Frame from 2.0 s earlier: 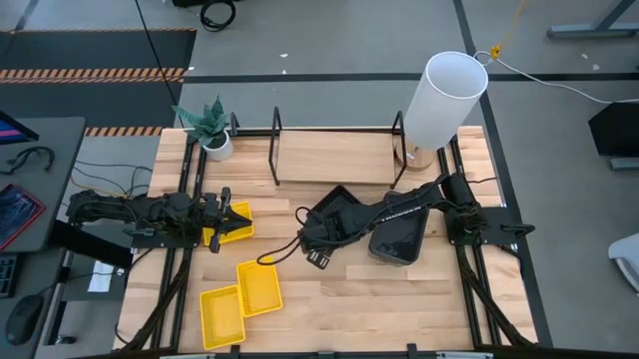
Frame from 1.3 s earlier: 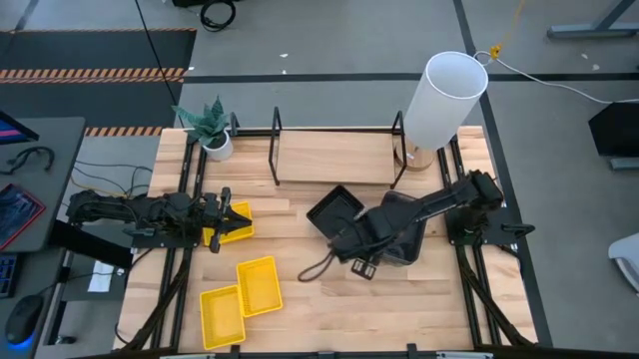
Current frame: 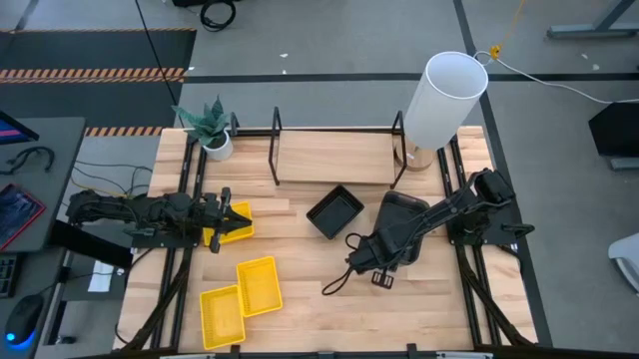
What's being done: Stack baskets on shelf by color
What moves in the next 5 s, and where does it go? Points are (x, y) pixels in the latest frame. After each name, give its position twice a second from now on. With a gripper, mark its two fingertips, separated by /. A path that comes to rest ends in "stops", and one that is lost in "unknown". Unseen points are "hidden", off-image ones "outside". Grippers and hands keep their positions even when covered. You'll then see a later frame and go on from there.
large dark gray basket stack: (399, 228) (390, 222) (383, 208) (372, 170) (369, 153) (376, 153) stops
robot's right gripper: (389, 264)/(391, 260) (390, 266)/(390, 265) (385, 247)/(385, 247) (375, 206)/(375, 206) (372, 187)/(372, 186) (376, 183)/(376, 181) (375, 184)/(377, 178) (369, 184)/(372, 174) (340, 189)/(347, 181) (308, 201)/(314, 192) (311, 220)/(317, 211)

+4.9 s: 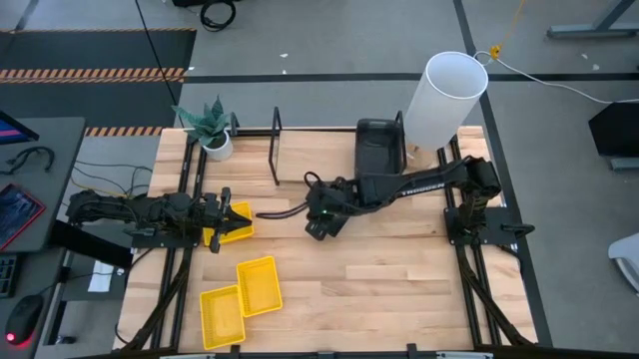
small black basket stack: (332, 209) (332, 209) (333, 209) (328, 206) (319, 201) (310, 196) (314, 186) (327, 172) (336, 160) stops
robot's right gripper: (311, 216)/(317, 207) (312, 226)/(317, 217) (315, 229)/(320, 220) (313, 235)/(318, 226) (317, 237)/(318, 236) (303, 238)/(303, 237) (311, 192)/(311, 192) (323, 178)/(323, 177) (333, 182)/(334, 178) (335, 184)/(336, 178) (338, 174)/(340, 168)

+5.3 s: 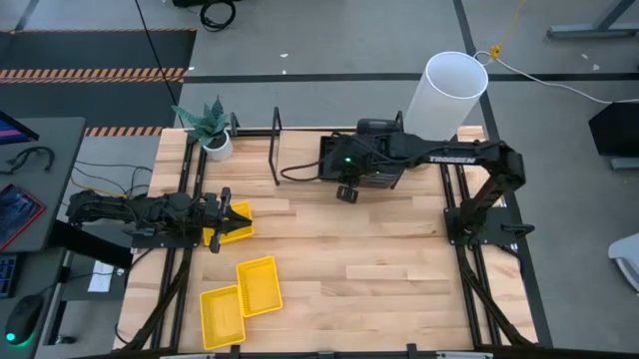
robot's right gripper: (336, 177)/(337, 171) (346, 186)/(347, 180) (374, 189)/(375, 183) (391, 192)/(391, 187) (400, 194)/(400, 189) stops

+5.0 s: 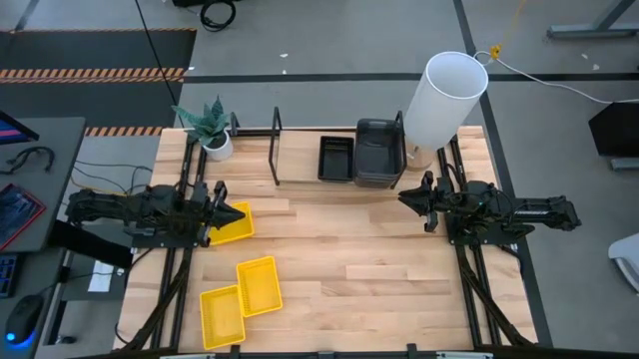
robot's left gripper: (245, 215)/(245, 215) (254, 231)/(254, 232) (251, 238)/(251, 238) (242, 264)/(242, 265) (228, 295)/(228, 296) (227, 275)/(228, 281) (224, 274)/(227, 286) (227, 272)/(230, 283) (230, 270)/(232, 281) (225, 275)/(227, 286) (222, 278)/(225, 289)

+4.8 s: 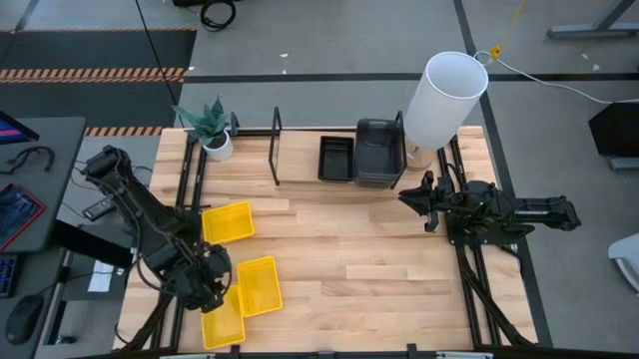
yellow basket: (222, 317) (222, 316) (222, 313) (222, 312) (223, 310) (233, 302) (248, 289) stops
robot's left gripper: (222, 278)/(224, 289) (219, 281)/(221, 292) (220, 282)/(221, 291) (217, 285)/(217, 286) (214, 288)/(214, 289) (230, 271)/(231, 272) (241, 259)/(241, 260) (240, 257)/(242, 265) (231, 233)/(235, 244) (234, 234)/(237, 242) (231, 238)/(231, 242)

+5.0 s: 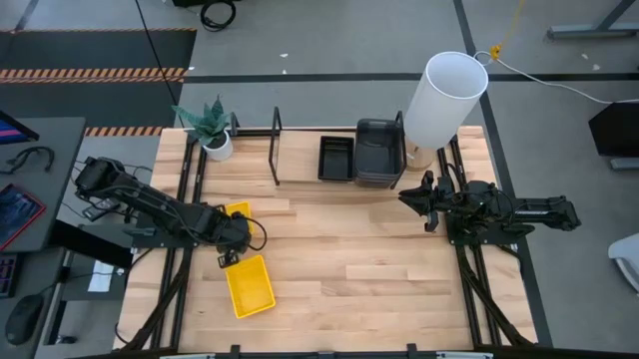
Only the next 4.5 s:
yellow basket: (226, 223) (234, 228) (247, 266) (246, 277) stops
robot's left gripper: (231, 238)/(231, 242) (231, 243)/(231, 244) (233, 284)/(232, 285) (234, 291)/(233, 292) (231, 286)/(227, 290) (235, 284)/(231, 296) (236, 281)/(237, 291) (235, 257)/(241, 269) (239, 248)/(246, 263) (236, 250)/(241, 263)

